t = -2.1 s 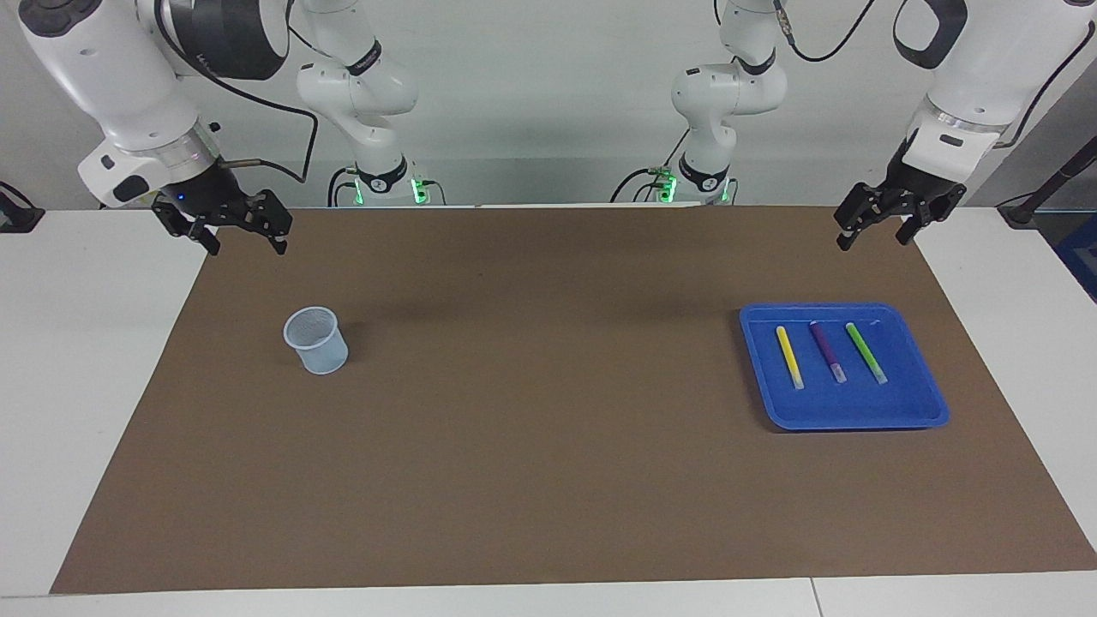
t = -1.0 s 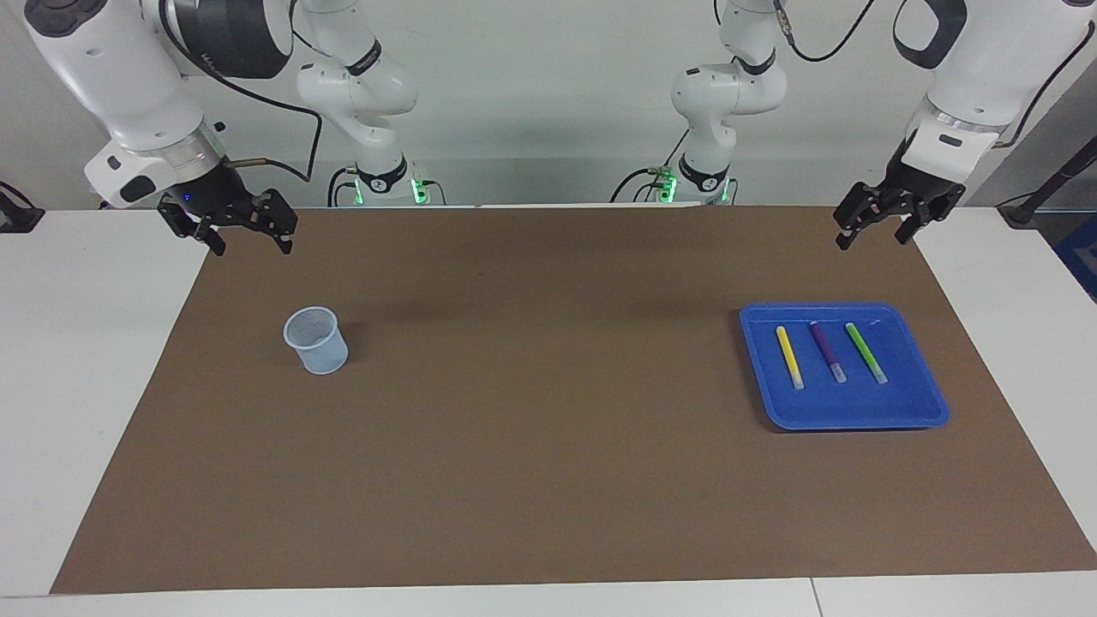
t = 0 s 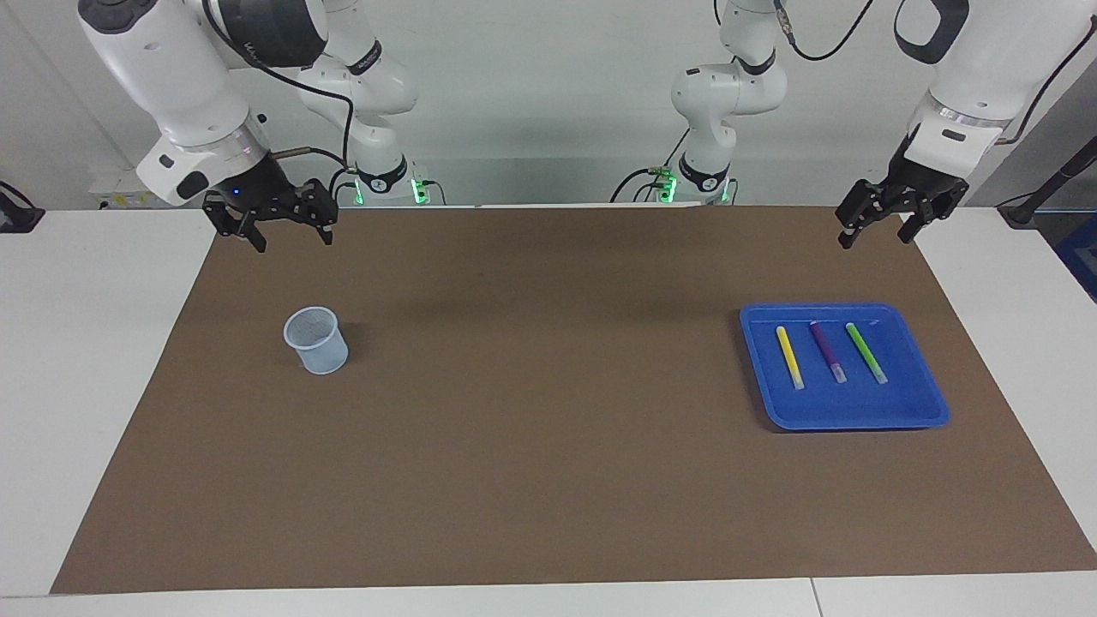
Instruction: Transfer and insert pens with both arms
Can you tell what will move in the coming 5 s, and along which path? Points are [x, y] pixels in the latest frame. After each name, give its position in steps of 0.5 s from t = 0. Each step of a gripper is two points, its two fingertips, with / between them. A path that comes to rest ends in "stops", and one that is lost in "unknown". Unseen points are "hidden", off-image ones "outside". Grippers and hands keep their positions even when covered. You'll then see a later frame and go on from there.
robot's left gripper: [848, 243]/[904, 237] [848, 248]/[902, 242] [848, 272]/[900, 265] [846, 303]/[895, 296] [836, 332]/[884, 324] [822, 351]/[868, 344] [808, 370]/[852, 363] [797, 383]/[836, 378] [776, 376]/[816, 371] [780, 376]/[810, 372] [791, 376]/[798, 375]
robot's right gripper: [265, 248]/[326, 241] [280, 246]/[341, 237] [287, 245]/[349, 236] [291, 245]/[353, 235] [292, 245]/[354, 235] [304, 246]/[364, 234] [331, 246]/[387, 235] [361, 242]/[411, 233] [378, 240]/[427, 233] [383, 245]/[430, 240] [391, 243]/[438, 238]

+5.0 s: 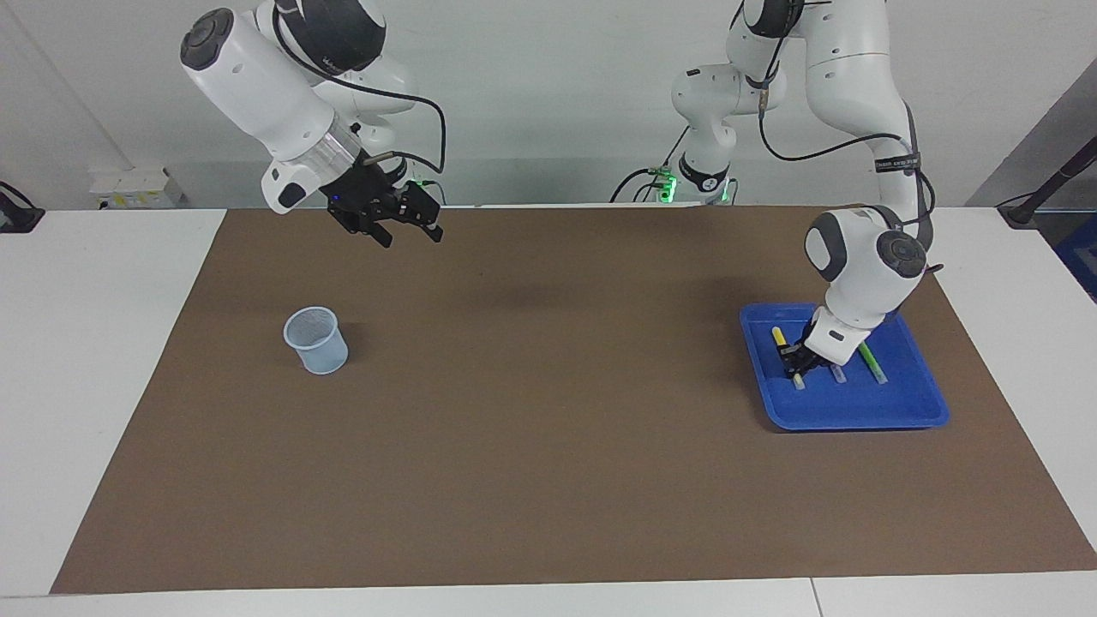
yellow pen: [789, 357] [791, 356] [803, 353] [804, 340] [779, 312] [730, 282] [688, 271] [685, 270] [682, 268] stops
robot's left gripper: [791, 376]/[798, 375] [792, 375]/[799, 374] [818, 368]/[825, 366] [820, 350]/[825, 345] [784, 325]/[787, 319] [742, 296]/[744, 290] [706, 285]/[706, 279] [705, 286]/[705, 279] [700, 279]/[700, 272] stops
robot's right gripper: [392, 244]/[439, 238] [420, 251]/[466, 247] [447, 253]/[488, 252] [479, 248]/[518, 248] [521, 242]/[558, 240] [550, 250]/[581, 248] [604, 249]/[632, 249] [621, 237]/[648, 236] [636, 254]/[660, 253] [655, 256]/[679, 253] [657, 262]/[675, 262]

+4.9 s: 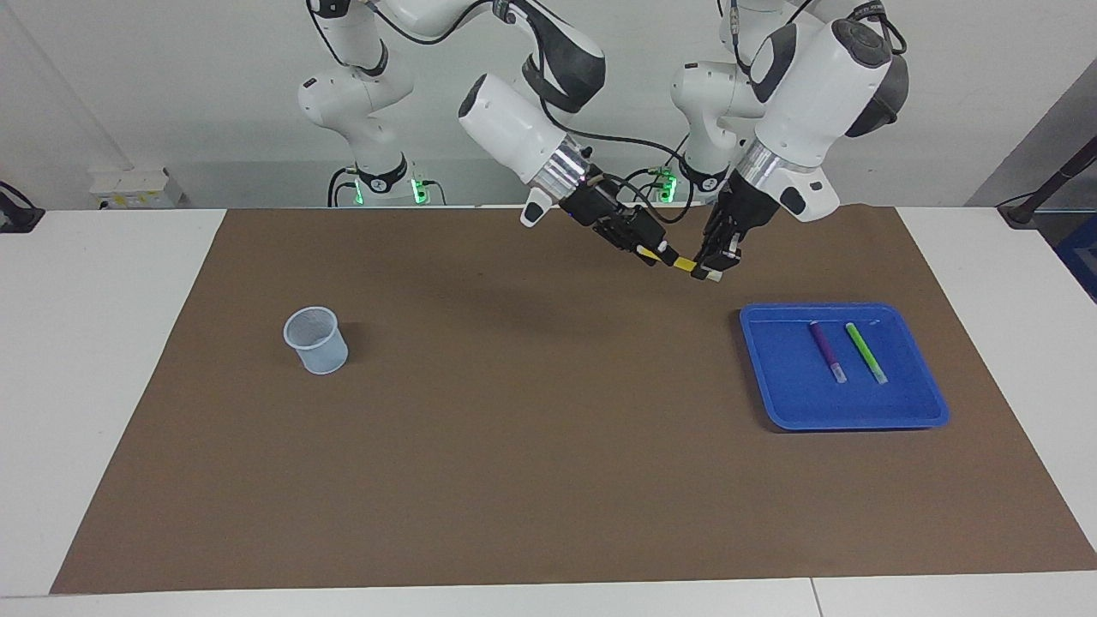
yellow pen: [679, 264] [679, 262] [680, 260] [681, 260] [682, 259] [683, 258] [684, 257] [684, 255] [673, 257] [617, 266] [522, 278]
robot's left gripper: [699, 276]/[699, 269] [699, 275]/[699, 268] [701, 274]/[701, 267] [702, 274]/[702, 267] [702, 274]/[702, 267] [701, 274]/[701, 266] [696, 279]/[696, 255] [697, 280]/[698, 251] [712, 272]/[728, 248] [744, 255]/[775, 244] [782, 251]/[814, 248]
robot's right gripper: [657, 262]/[675, 261] [660, 263]/[675, 262] [664, 264]/[673, 264] [666, 265]/[671, 265] [666, 265]/[671, 265] [666, 265]/[671, 264] [667, 264]/[672, 263] [667, 263]/[673, 262] [657, 266]/[665, 264] [614, 277]/[622, 274] [520, 290]/[529, 286]

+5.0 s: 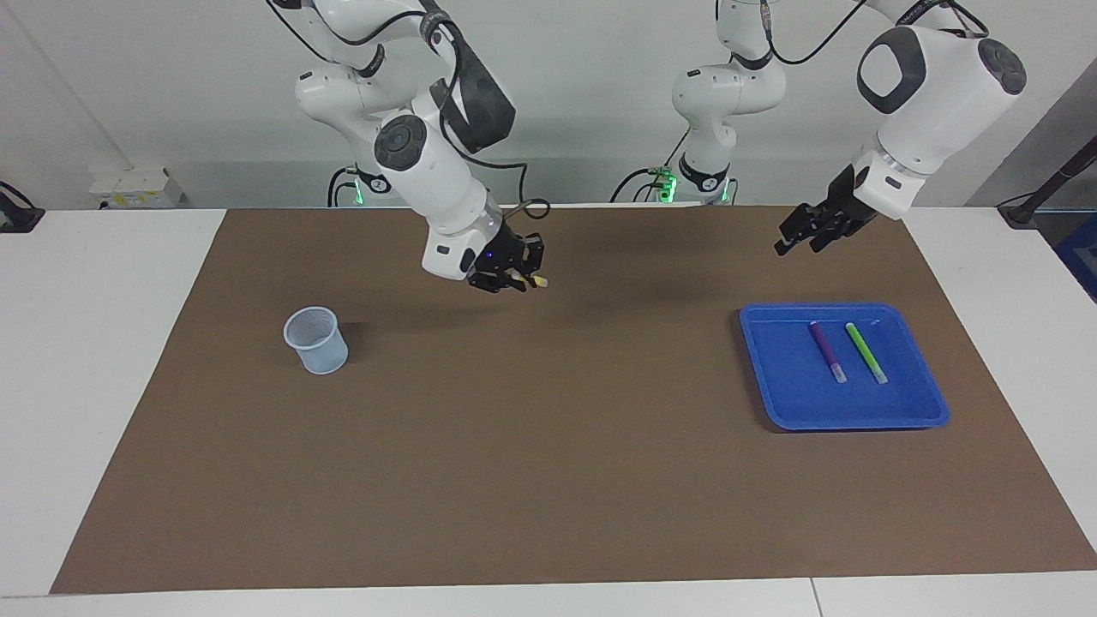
yellow pen: [526, 278] [450, 283] [342, 302] [320, 322] [317, 334] [323, 338] [325, 331] [308, 338] stops
robot's left gripper: [780, 251]/[812, 248] [804, 265]/[836, 264] [818, 295]/[849, 293] [835, 325]/[868, 321] [837, 351]/[869, 346] [839, 367]/[870, 361] [835, 374]/[864, 368] [825, 370]/[853, 365] [826, 367]/[848, 362] [835, 364]/[842, 363] [828, 361]/[834, 360]
robot's right gripper: [527, 289]/[535, 285] [422, 294]/[430, 288] [340, 309]/[347, 301] [324, 331]/[330, 323] [311, 331]/[318, 323] [291, 332]/[320, 301] [297, 309]/[334, 271] [348, 291]/[392, 260] [405, 270]/[453, 251] [422, 264]/[469, 252] [460, 258]/[502, 255]

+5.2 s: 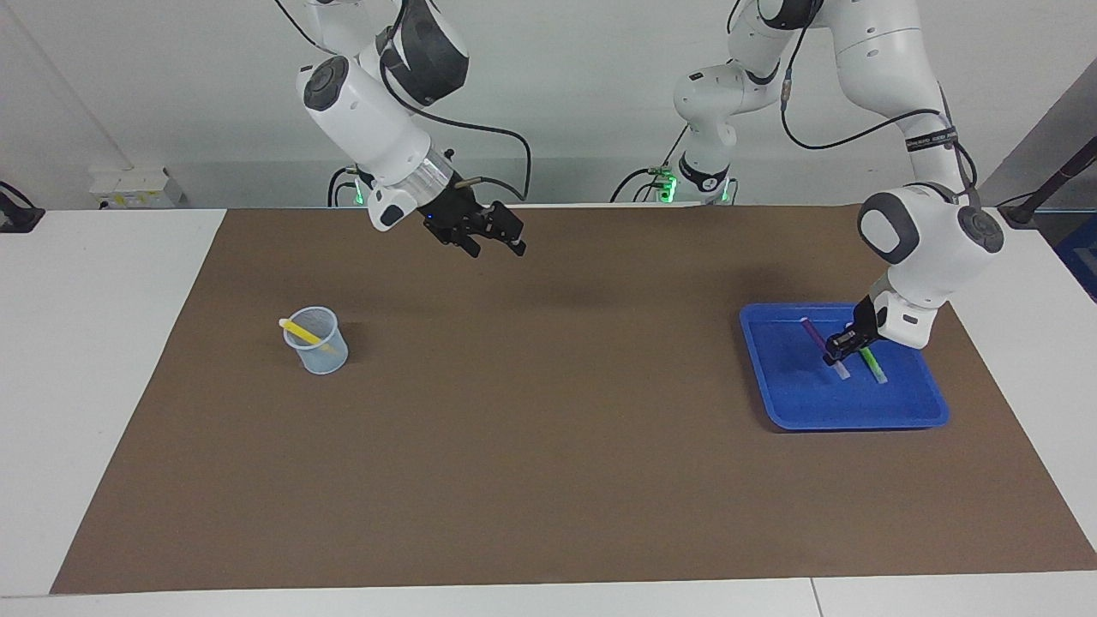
purple pen: [825, 348] [823, 344] [808, 321] [769, 301] [725, 283] [699, 270] [694, 266] stops
robot's left gripper: [830, 362]/[836, 360] [832, 358]/[836, 353] [825, 338]/[826, 331] [787, 314]/[785, 307] [737, 294]/[735, 286] [713, 282]/[712, 275] [709, 278]/[708, 270] stops
robot's right gripper: [479, 254]/[521, 252] [502, 252]/[538, 253] [537, 252]/[567, 255] [565, 247]/[596, 248] [600, 245]/[628, 245] [634, 242]/[662, 239] [654, 244]/[672, 242] [660, 259]/[678, 258] [668, 257]/[684, 256] stops

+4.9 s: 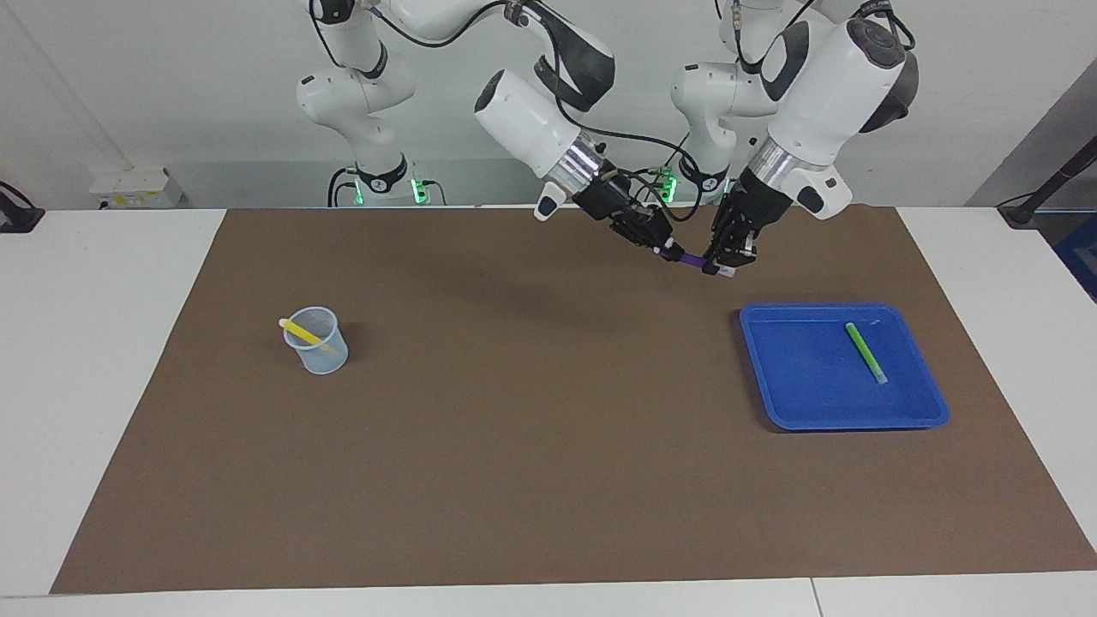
purple pen: [694, 260] [694, 260] [692, 262] [675, 268] [611, 279] [500, 286] [400, 295] [304, 306] [294, 309] [297, 314] [303, 320]
robot's left gripper: [710, 272]/[708, 264] [709, 272]/[708, 264] [711, 275]/[707, 258] [714, 276]/[709, 248] [724, 268]/[734, 246] [796, 261]/[813, 249] [844, 263]/[865, 256] [868, 306]/[892, 299] [877, 337]/[904, 330] [878, 364]/[903, 357] [869, 368]/[893, 362]
robot's right gripper: [675, 258]/[681, 257] [675, 258]/[681, 257] [674, 259]/[680, 259] [663, 267]/[670, 266] [611, 285]/[620, 282] [508, 294]/[517, 289] [385, 284]/[394, 278] [304, 309]/[312, 302] [296, 315]/[304, 308] [298, 317]/[307, 310] [308, 319]/[318, 312]

